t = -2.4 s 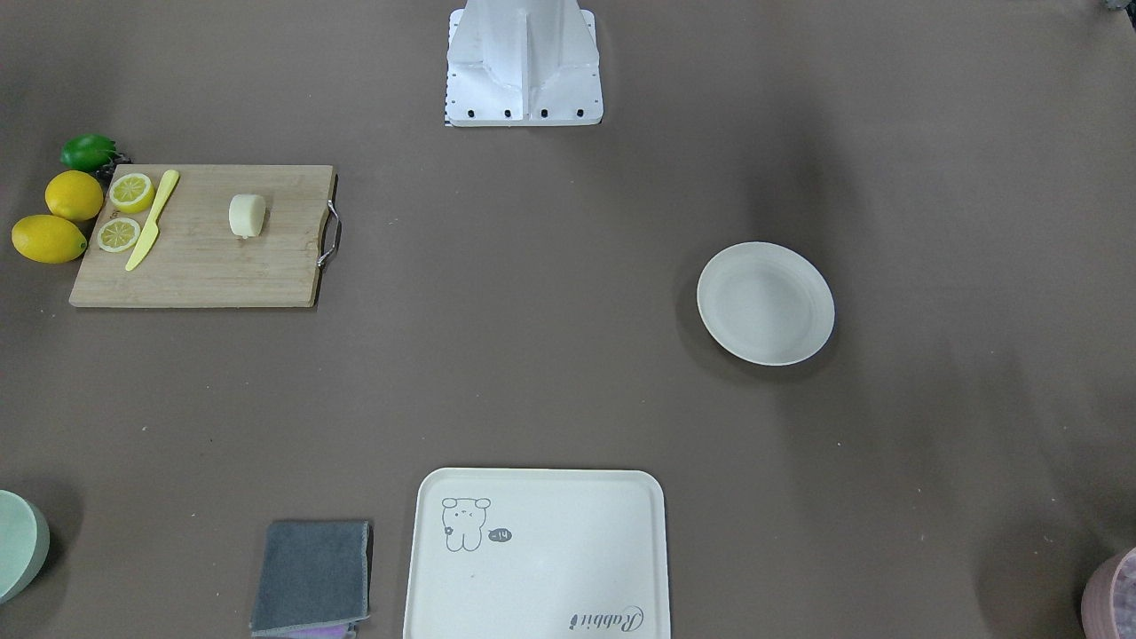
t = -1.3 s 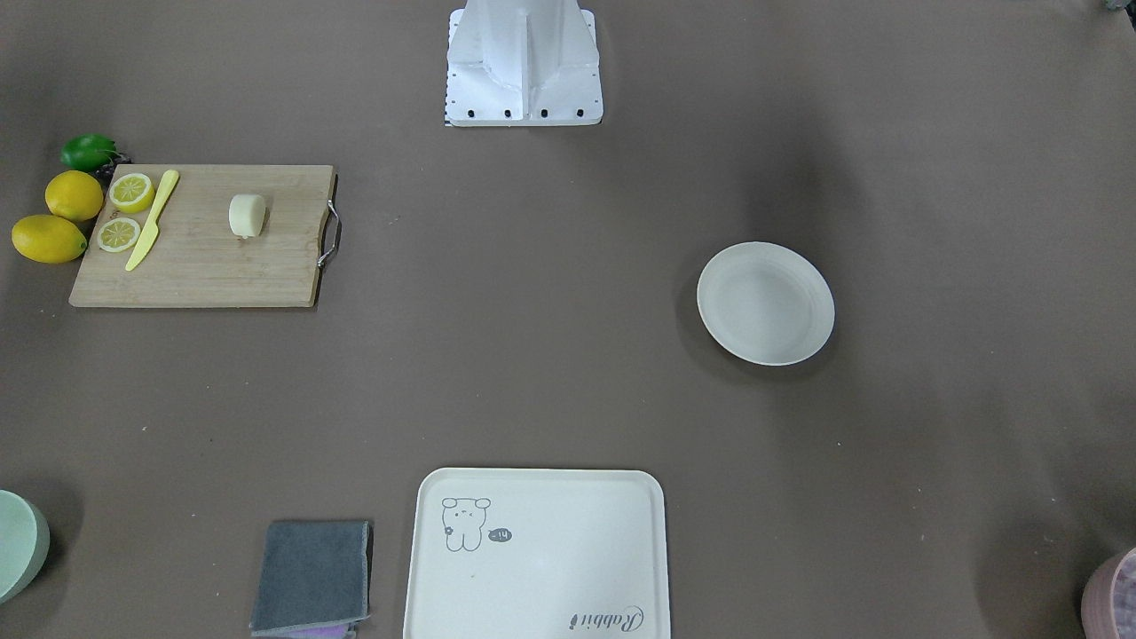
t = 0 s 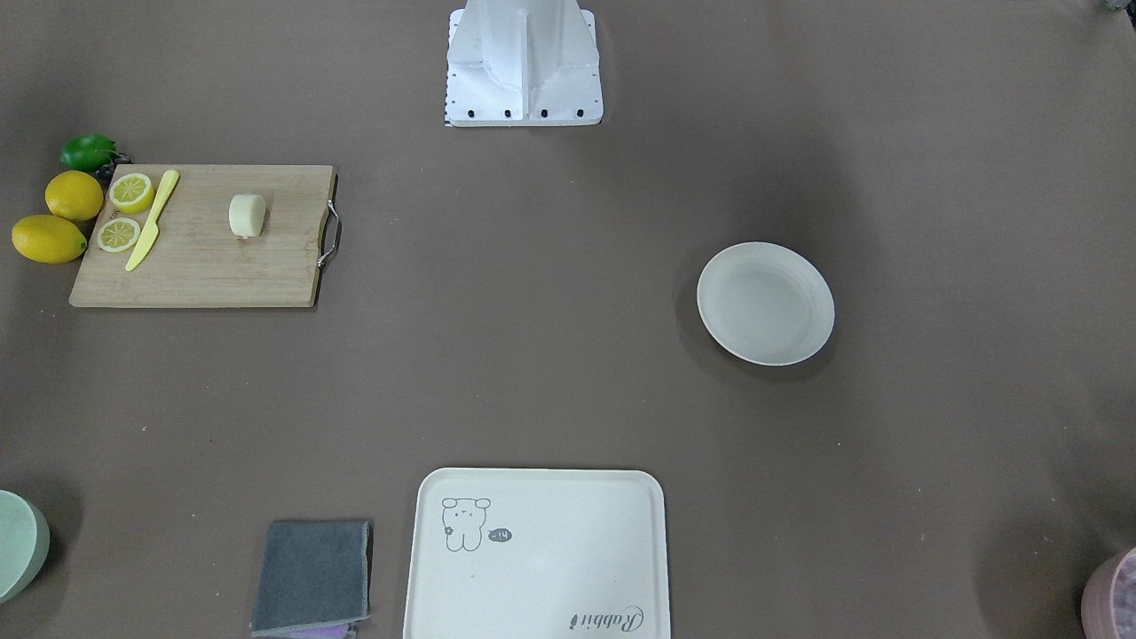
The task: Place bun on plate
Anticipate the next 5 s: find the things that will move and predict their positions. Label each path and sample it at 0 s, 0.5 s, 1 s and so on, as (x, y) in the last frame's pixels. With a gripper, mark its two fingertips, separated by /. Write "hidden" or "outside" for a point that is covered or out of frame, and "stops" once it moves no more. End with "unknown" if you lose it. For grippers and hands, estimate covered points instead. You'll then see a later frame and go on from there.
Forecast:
round white plate: (765, 304) (765, 304) (765, 304) (765, 304) (765, 304) (764, 304) (762, 304) (745, 304) (699, 301) (631, 291) (563, 281)
robot's left gripper: outside outside/(1113, 260) (1019, 294)/(955, 275) (906, 309)/(854, 292) (850, 309)/(805, 296) (835, 307)/(808, 300) (825, 305)/(807, 300) (815, 305)/(809, 304) (762, 306)/(761, 306) (652, 291)/(651, 290) (593, 274)/(592, 274)
robot's right gripper: outside outside outside (55, 262)/outside (69, 260)/outside (70, 260)/outside (71, 260)/outside (72, 259)/outside (75, 261)/(1, 271) stops

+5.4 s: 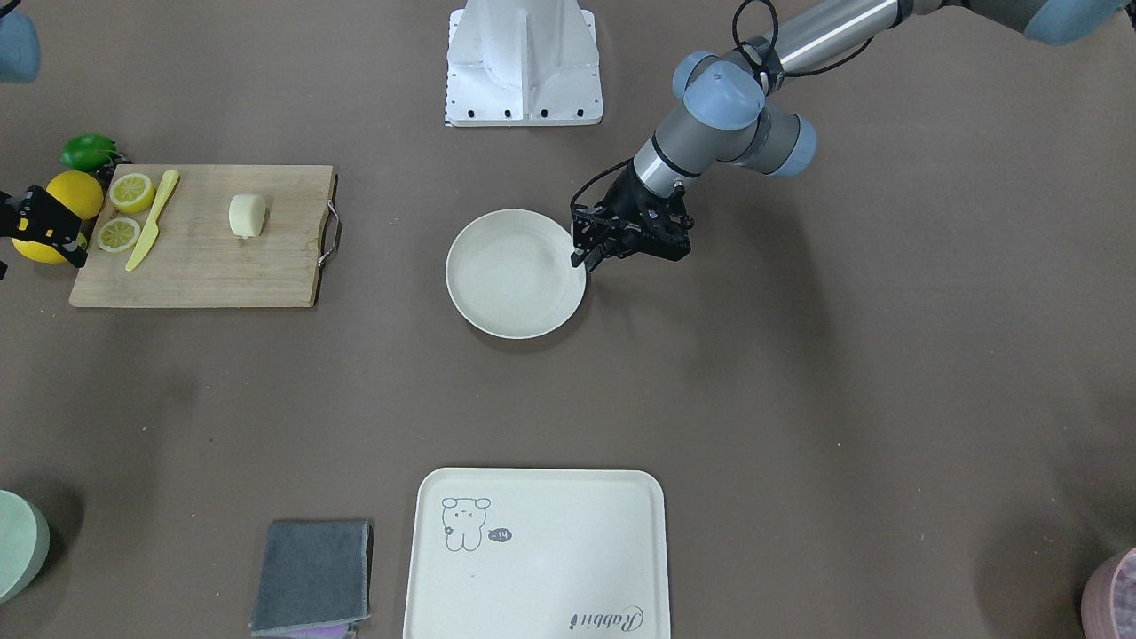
small white bun: (247, 215) (247, 215) (247, 215) (247, 215) (246, 214) (246, 214) (245, 213) (298, 228) (365, 247) (431, 266) (467, 277)
robot's left gripper: (582, 265)/(578, 264) (619, 259)/(570, 244) (749, 294)/(693, 277) (970, 340)/(897, 320) (1078, 338)/(997, 317) (1091, 338)/(1009, 316) stops
robot's right gripper: (81, 263)/(7, 274) (115, 259)/(44, 266) (203, 243)/(137, 244) (260, 224)/(198, 223) (270, 217)/(209, 215) (273, 222)/(212, 219) (270, 224)/(232, 222) (280, 223)/(264, 223) (345, 252)/(335, 252) (432, 271)/(425, 270) (495, 286)/(479, 285)

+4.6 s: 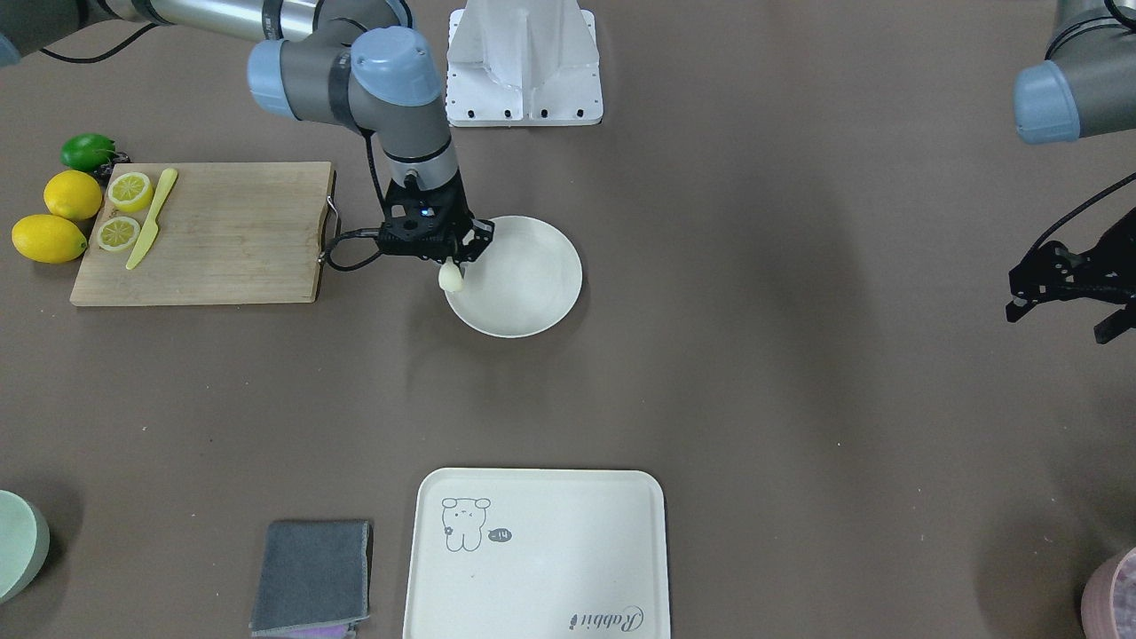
small white bun: (451, 272) (474, 279) (489, 287) stops
robot's left gripper: (1094, 336)/(1012, 316) (1094, 335)/(1012, 315) (1096, 336)/(1014, 316) (1114, 332)/(1032, 315) outside outside outside outside outside outside outside
robot's right gripper: (458, 279)/(451, 278) (505, 286)/(479, 284) (531, 275)/(471, 269) (532, 275)/(471, 269) (487, 295)/(422, 290) (368, 311)/(295, 311) (141, 325)/(54, 333) outside outside outside outside

